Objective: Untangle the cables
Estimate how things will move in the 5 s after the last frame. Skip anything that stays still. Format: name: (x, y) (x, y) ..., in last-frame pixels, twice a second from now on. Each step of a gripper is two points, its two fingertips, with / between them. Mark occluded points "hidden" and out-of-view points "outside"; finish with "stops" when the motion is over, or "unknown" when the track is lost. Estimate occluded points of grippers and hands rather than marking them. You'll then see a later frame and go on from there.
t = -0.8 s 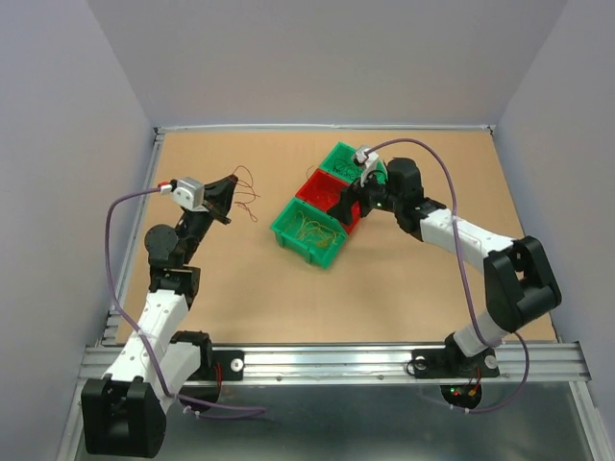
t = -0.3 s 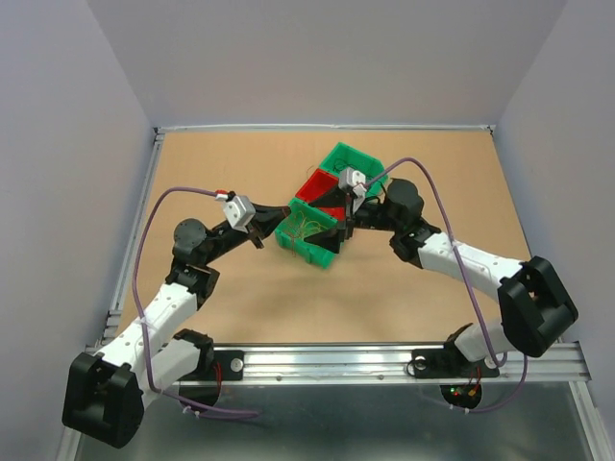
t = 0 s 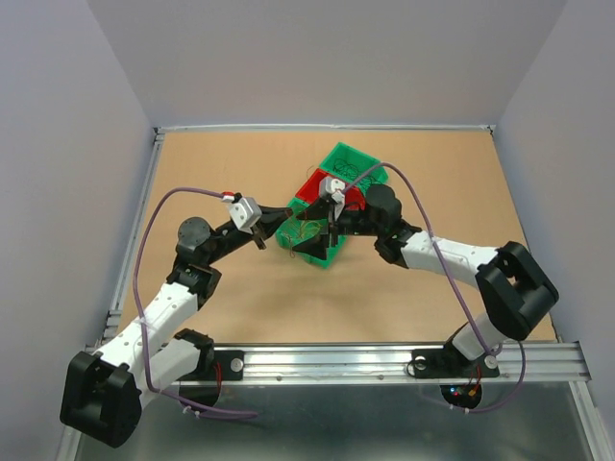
thin red cable: (296, 230) (304, 224) (340, 195) (335, 198) stops
robot's left gripper: (292, 210)/(292, 210) (287, 201)/(297, 215) (249, 174)/(276, 194) (250, 173)/(277, 194) (250, 172)/(277, 193) (251, 173)/(277, 194) (253, 173)/(279, 196) stops
robot's right gripper: (291, 247)/(294, 219) (286, 215)/(286, 215) (337, 171)/(337, 171) (325, 190)/(325, 190) (337, 148)/(337, 148) (322, 187)/(322, 187) (332, 208)/(332, 208) (343, 210)/(346, 207) (335, 205)/(351, 194) (332, 190)/(343, 182) (317, 198)/(318, 197)

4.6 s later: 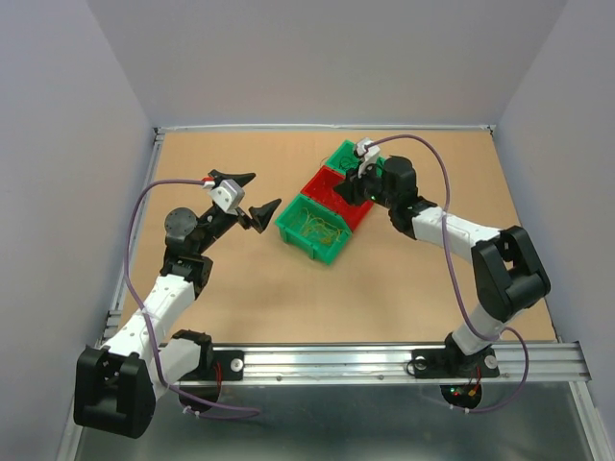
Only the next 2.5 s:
robot's left gripper: (256, 174)/(280, 198) (256, 174)/(280, 198) (256, 174)/(280, 198) (256, 174)/(281, 198) (256, 174)/(281, 198) (243, 173)/(272, 195)
robot's right gripper: (332, 188)/(336, 185) (317, 198)/(318, 197) (329, 203)/(330, 203) (331, 202)/(332, 202) (333, 193)/(351, 179) (377, 199)/(405, 180)

